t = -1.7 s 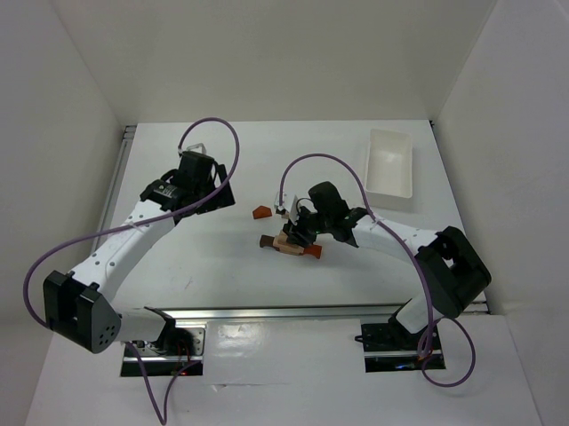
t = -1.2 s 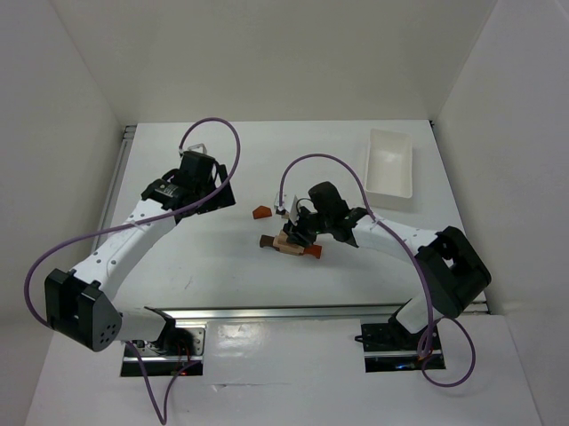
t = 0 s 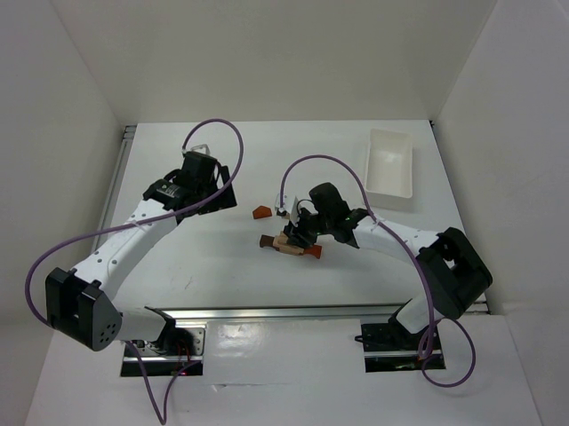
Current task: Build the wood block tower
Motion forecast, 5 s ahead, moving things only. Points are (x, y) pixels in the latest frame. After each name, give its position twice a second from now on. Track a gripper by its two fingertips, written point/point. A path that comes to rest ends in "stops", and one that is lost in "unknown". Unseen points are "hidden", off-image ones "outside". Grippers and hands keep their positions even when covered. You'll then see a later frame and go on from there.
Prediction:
small light wood cube: hidden hidden hidden (220, 196) (220, 196) (219, 196) (228, 193) (249, 195) (275, 222) (282, 229) (285, 231)
robot's left gripper: (202, 207)/(232, 201) (203, 207)/(232, 200) (202, 192)/(230, 194) (211, 187)/(228, 193) (211, 190)/(226, 196) (215, 192)/(224, 195) (217, 191)/(223, 194) (247, 193)/(256, 194) (274, 222)/(283, 222) (277, 230)/(286, 230) (282, 225)/(291, 225)
robot's right gripper: (286, 243)/(290, 231) (284, 246)/(290, 223) (294, 225)/(307, 198) (300, 222)/(314, 196) (302, 221)/(316, 195) (304, 222)/(319, 197) (310, 215)/(328, 192) (337, 195)/(367, 190) (348, 191)/(380, 193) stops

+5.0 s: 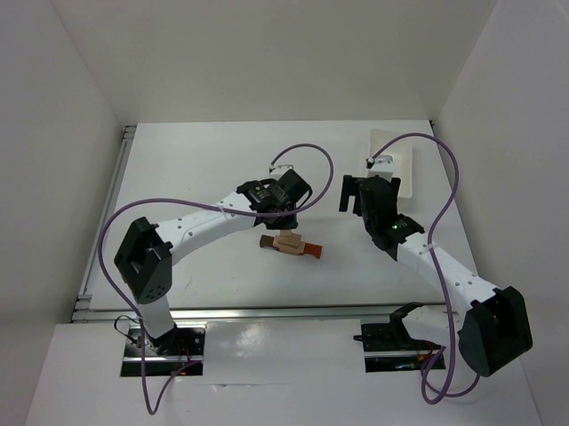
robot's left gripper: (282, 225)/(291, 225) (282, 224)/(292, 225) (282, 229)/(291, 230) (281, 229)/(290, 230) (282, 230)/(291, 231) (281, 230)/(290, 231) (281, 230)/(290, 231) (282, 230)/(291, 232) (281, 230)/(291, 231) (274, 229)/(294, 232) (252, 203)/(285, 205)
robot's right gripper: (347, 194)/(379, 196) (347, 195)/(378, 196) (347, 195)/(378, 196) (347, 195)/(378, 196) (347, 195)/(378, 196) (347, 197)/(378, 198) (347, 196)/(379, 198) (347, 196)/(379, 198) (348, 196)/(379, 197) (347, 195)/(378, 196) (319, 197)/(347, 188)

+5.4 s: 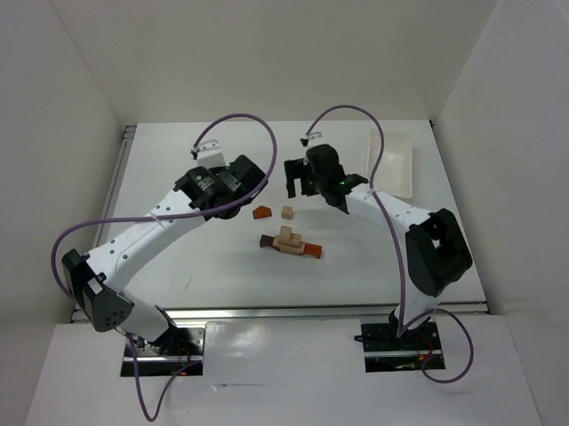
small light wood cube: (287, 212) (287, 212) (287, 212) (287, 212) hidden hidden (306, 220) (299, 232) (298, 234) stops
robot's left gripper: (201, 207)/(233, 196) (184, 217)/(213, 203) (190, 219)/(220, 207) (191, 218)/(221, 206) (193, 217)/(223, 206) (198, 216)/(228, 206) (204, 218)/(234, 209) (208, 218)/(237, 209) stops
robot's right gripper: (287, 187)/(315, 181) (277, 208)/(304, 206) (277, 207)/(296, 206) (283, 211)/(298, 211) (286, 209)/(296, 209) (298, 183)/(310, 184) (300, 220)/(312, 223) (298, 233)/(310, 237) stops

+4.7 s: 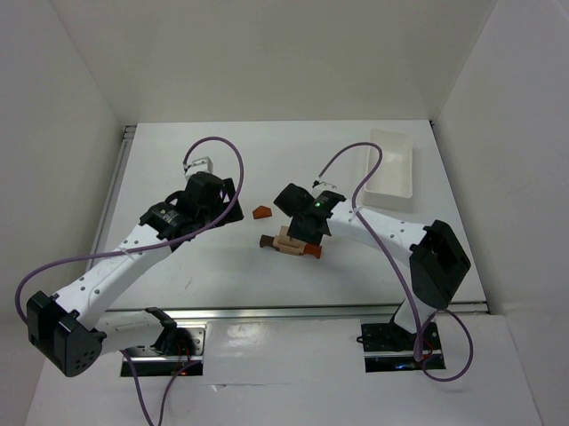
robot's left gripper: (210, 217)/(240, 210) (211, 217)/(240, 210) (213, 217)/(242, 210) (215, 216)/(244, 211) (216, 216)/(243, 212) (230, 216)/(234, 215) (225, 216)/(241, 214) stops
robot's right gripper: (296, 235)/(309, 239) (296, 233)/(309, 238) (290, 225)/(304, 231) (294, 222)/(310, 228) (320, 240)/(320, 240) (315, 241)/(315, 241) (311, 239)/(311, 239) (308, 236)/(309, 236) stops

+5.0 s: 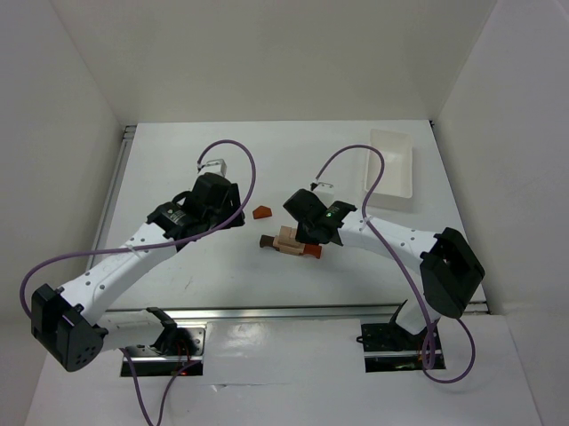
orange triangular roof block: (262, 212) (262, 212) (262, 212) (262, 212) (262, 212) (262, 211) (262, 208) (264, 195) (277, 190) (289, 218) (293, 228)
robot's left gripper: (223, 217)/(243, 215) (223, 214)/(252, 217) (232, 193)/(254, 206) (243, 196)/(259, 211) (251, 202)/(262, 214) (256, 207)/(266, 221) (259, 209)/(263, 215) (258, 189)/(262, 197) (275, 187)/(276, 197) (283, 210)/(281, 220) (291, 225)/(288, 234)
robot's right gripper: (304, 237)/(305, 237) (322, 220)/(330, 222) (320, 192)/(345, 193) (317, 174)/(342, 173) (316, 172)/(340, 170) (319, 174)/(343, 171) (321, 173)/(346, 171) (321, 176)/(345, 174) (324, 179)/(349, 177) (327, 184)/(352, 181) (328, 186)/(354, 183)

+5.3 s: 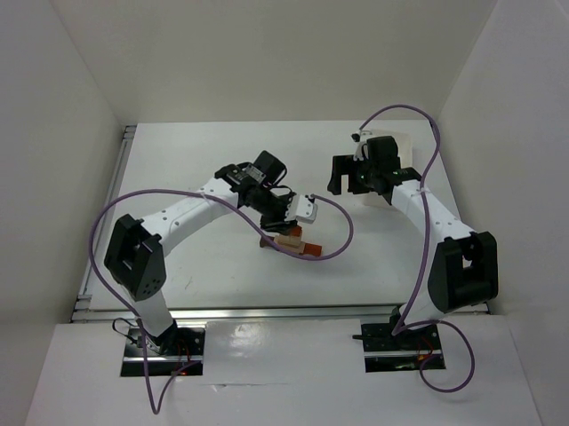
robot's left gripper: (291, 225)/(288, 235) (289, 225)/(287, 234) (291, 225)/(288, 235) (291, 226)/(289, 235) (293, 225)/(291, 235) (293, 224)/(290, 234) (293, 227)/(290, 236) (293, 227)/(290, 237) (294, 221)/(288, 243) (260, 158)/(275, 188) (165, 199)/(192, 183)
robot's right gripper: (329, 187)/(355, 185) (329, 188)/(355, 186) (329, 188)/(355, 186) (329, 189)/(355, 186) (329, 189)/(356, 186) (330, 189)/(356, 186) (330, 188)/(357, 186) (331, 188)/(357, 186) (331, 189)/(357, 187) (333, 189)/(360, 189) (333, 194)/(359, 198)

